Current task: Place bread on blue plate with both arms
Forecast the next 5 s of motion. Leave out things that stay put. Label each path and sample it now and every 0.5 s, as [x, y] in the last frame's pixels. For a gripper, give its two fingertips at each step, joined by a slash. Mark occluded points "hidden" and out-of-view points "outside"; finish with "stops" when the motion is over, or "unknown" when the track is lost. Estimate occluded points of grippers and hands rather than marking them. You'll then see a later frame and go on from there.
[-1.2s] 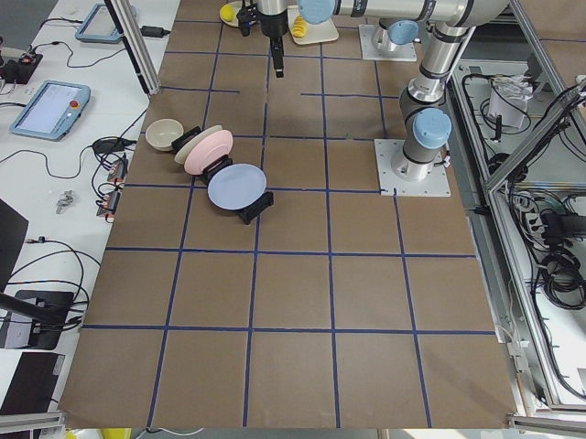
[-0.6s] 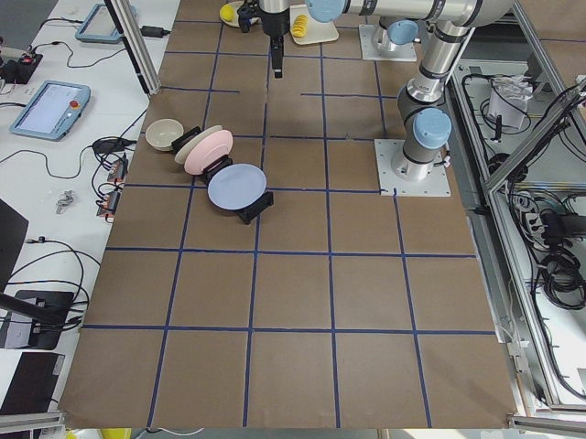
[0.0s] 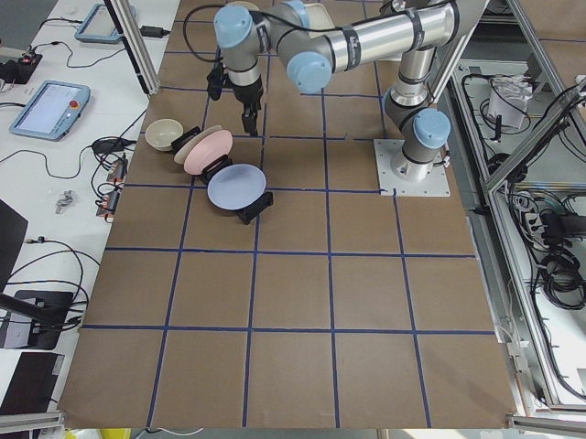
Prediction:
yellow ridged bread: hidden hidden [299, 27] [300, 23] [301, 18] [301, 13] [301, 8] [301, 3] stops
left gripper: [254, 136]/[248, 131] [236, 175]/[236, 170] [218, 214]/[223, 209] [215, 222]/[221, 217] [216, 221]/[221, 216] [218, 217]/[222, 213] [220, 209]/[224, 205] [222, 201]/[225, 197] [233, 171]/[236, 167] [250, 123]/[252, 120] [246, 106]/[247, 103]

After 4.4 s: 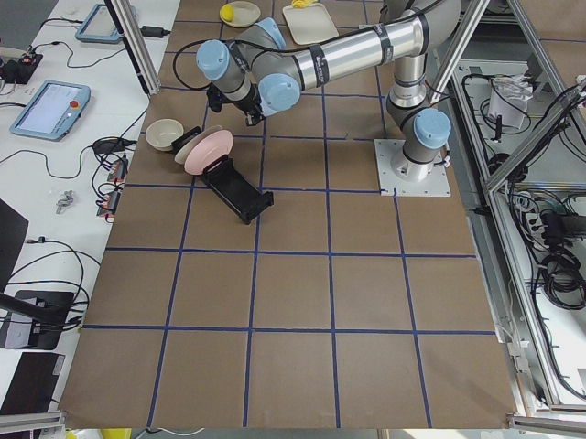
yellow ridged bread: [301, 1] [302, 1] [299, 5] [290, 19] [274, 40] [255, 64] [255, 71] [254, 78] [254, 86] stops
left gripper: [251, 125]/[253, 122] [246, 108]/[248, 105] [245, 97]/[246, 94] [251, 98]/[251, 95] [256, 98]/[255, 93] [260, 96]/[258, 90] [262, 89]/[261, 83] [264, 82]/[263, 76] [266, 75]/[265, 69] stops
right gripper: outside outside outside [285, 19]/[289, 23] [272, 36]/[277, 40] [252, 60]/[259, 65] outside outside outside outside outside

